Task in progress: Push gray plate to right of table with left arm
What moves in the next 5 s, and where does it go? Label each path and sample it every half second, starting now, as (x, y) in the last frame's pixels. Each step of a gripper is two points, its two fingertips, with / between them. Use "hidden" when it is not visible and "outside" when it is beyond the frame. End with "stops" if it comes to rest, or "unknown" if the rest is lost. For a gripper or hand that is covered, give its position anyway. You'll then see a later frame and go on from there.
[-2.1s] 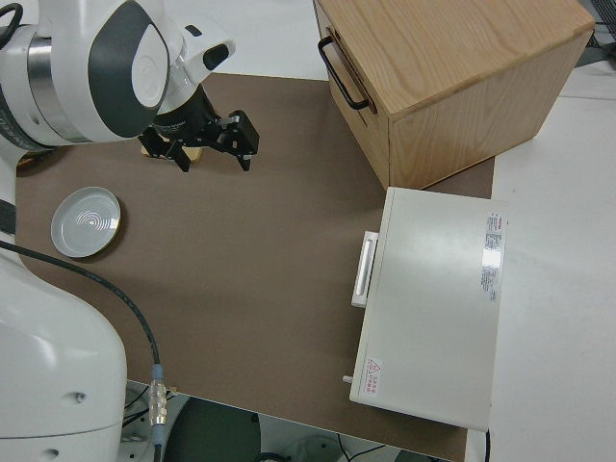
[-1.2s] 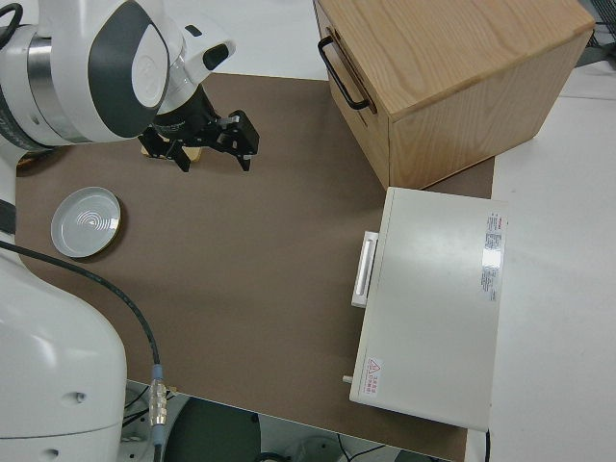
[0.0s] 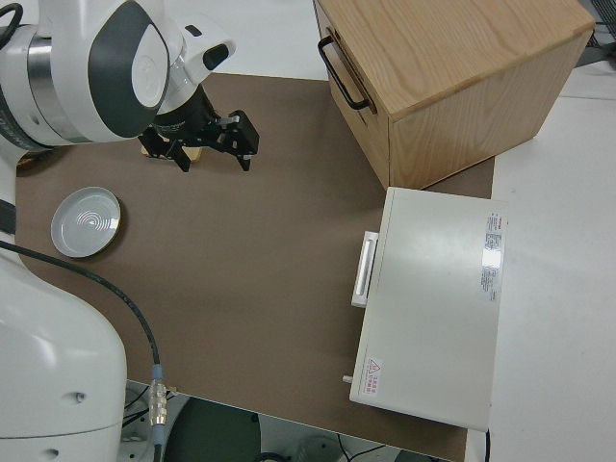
gray plate: (86, 222) (86, 222) (86, 222) (86, 222) (86, 222) (91, 221) (96, 220) (100, 220) (114, 228) (133, 239) (159, 247)
left gripper: outside outside (41, 204)/(8, 212) (60, 212)/(27, 217) (78, 219)/(46, 221) (74, 220)/(56, 222) (70, 221)/(66, 222) (74, 224)/(70, 225) (87, 233)/(83, 234) (105, 247)/(101, 248) (130, 258)/(126, 260)

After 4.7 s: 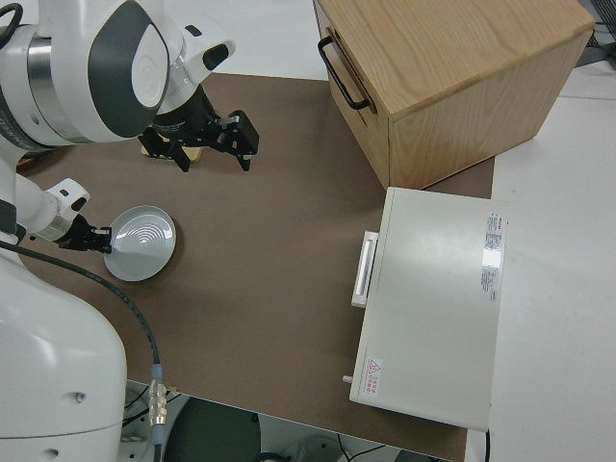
gray plate: (140, 243) (168, 250) (187, 254) (191, 254) (195, 254) stops
left gripper: (111, 251)/(107, 252) (139, 262)/(135, 264) (159, 268)/(151, 271) (167, 265)/(147, 273) (175, 262)/(143, 274) (161, 240)/(121, 253) (121, 194)/(78, 206) outside outside outside outside

